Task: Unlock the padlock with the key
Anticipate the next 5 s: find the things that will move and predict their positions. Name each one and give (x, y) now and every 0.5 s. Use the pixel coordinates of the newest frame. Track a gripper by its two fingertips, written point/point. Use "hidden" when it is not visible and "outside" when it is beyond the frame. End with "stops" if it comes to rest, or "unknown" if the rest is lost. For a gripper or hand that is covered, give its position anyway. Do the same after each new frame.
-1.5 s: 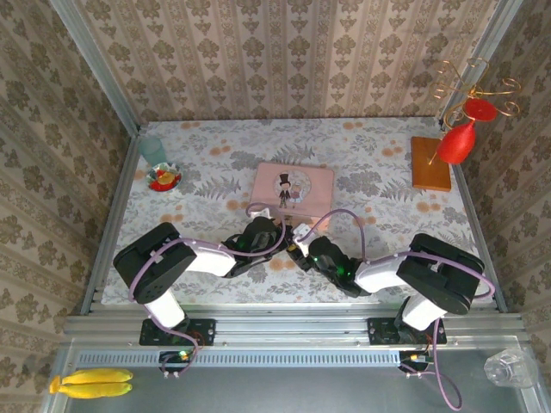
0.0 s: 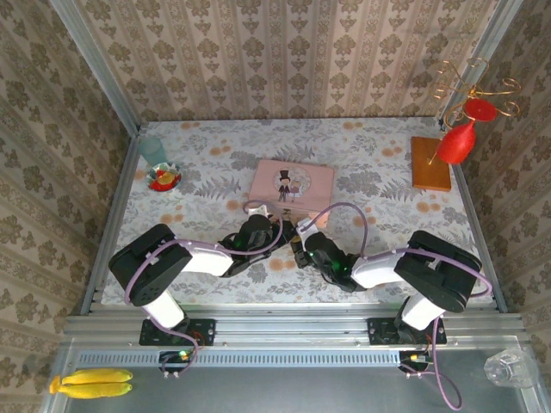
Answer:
robot's left gripper: (293, 227)/(295, 226) (290, 230)/(292, 229) (282, 232)/(290, 227) (277, 232)/(286, 226) (287, 233)/(290, 231) (289, 232)/(290, 231) (278, 231)/(283, 227) (269, 230)/(278, 225) (248, 218)/(263, 214) (223, 214)/(242, 211) (208, 212)/(228, 210)
robot's right gripper: (295, 240)/(297, 239) (290, 244)/(291, 243) (292, 245)/(292, 244) (291, 245)/(292, 245) (289, 243)/(290, 243) (290, 244)/(290, 244) (289, 240)/(290, 241) (293, 239)/(295, 239) (298, 235)/(306, 236) (288, 223)/(303, 221) (303, 213)/(316, 213)

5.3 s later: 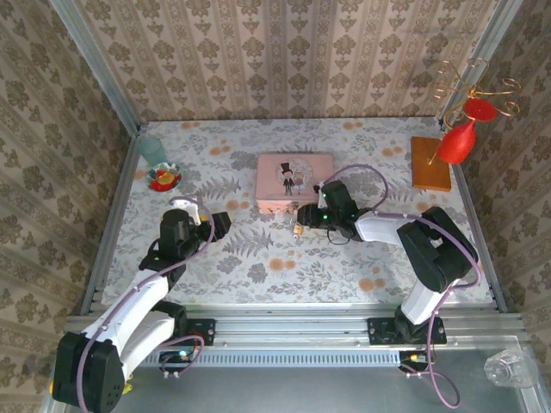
pink tin box: (295, 183) (295, 183) (295, 183) (297, 183) (301, 183) (303, 183) (305, 182) (307, 180) (309, 180) stops
brass padlock: (296, 224) (296, 224) (295, 224) (297, 223) (300, 221) (303, 218) (307, 213) (316, 206) (322, 205) (324, 207) (325, 209)
small silver key: (296, 237) (296, 237) (294, 236) (293, 235) (294, 234) (296, 229) (298, 223) (306, 215) (312, 214) stops
robot's left gripper: (206, 217)/(226, 214) (204, 219)/(224, 216) (205, 218)/(224, 215) (211, 199)/(233, 194) (244, 191)/(267, 189) (251, 197)/(274, 194) (251, 198)/(274, 193) (250, 199)/(273, 194) (251, 200)/(274, 195) (253, 202)/(276, 199) (256, 204)/(280, 201)
robot's right gripper: (300, 215)/(308, 216) (296, 214)/(302, 215) (294, 213)/(294, 214) (301, 213)/(301, 213) (307, 212)/(307, 213) (310, 211)/(311, 211) (315, 206)/(316, 207) (322, 203)/(322, 204) (331, 201)/(331, 202) (333, 203)/(333, 204) (335, 206)/(335, 207)

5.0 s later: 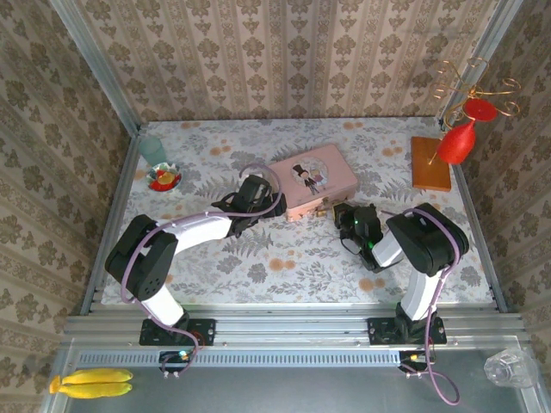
brass padlock: (325, 209) (330, 209) (332, 212) (338, 219) (339, 261) (337, 264) (335, 268) stops
small silver key: (315, 216) (319, 217) (322, 219) (329, 231) (332, 274) (331, 277) (330, 281) stops
robot's left gripper: (256, 204)/(280, 201) (257, 204)/(281, 201) (256, 201)/(280, 198) (234, 214)/(259, 218) (229, 220)/(254, 229) (230, 219)/(255, 228) (229, 219)/(255, 228) (227, 219)/(253, 228) (213, 215)/(243, 221) (196, 210)/(228, 213) (178, 193)/(213, 195)
robot's right gripper: (335, 206)/(335, 207) (339, 205)/(339, 206) (341, 208)/(341, 208) (345, 213)/(345, 214) (345, 251)/(345, 252) (342, 263)/(343, 263) (338, 260)/(341, 262) (338, 250)/(347, 256) (342, 218)/(372, 225) (351, 215)/(385, 209) (352, 210)/(386, 199)

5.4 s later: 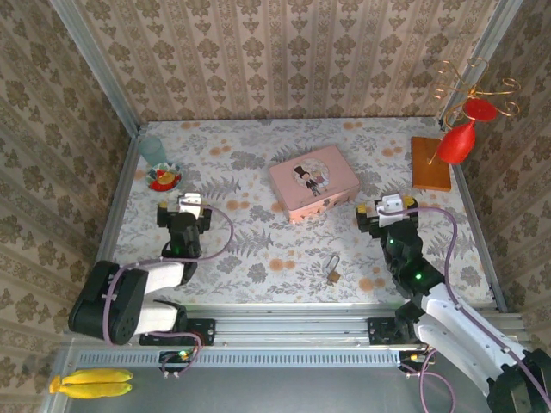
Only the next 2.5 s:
robot's left gripper: (167, 203)/(199, 204) (166, 194)/(197, 195) (159, 197)/(189, 195) stops
robot's right gripper: (366, 204)/(401, 198) (371, 205)/(404, 203) (368, 197)/(400, 196) (377, 190)/(407, 193) stops

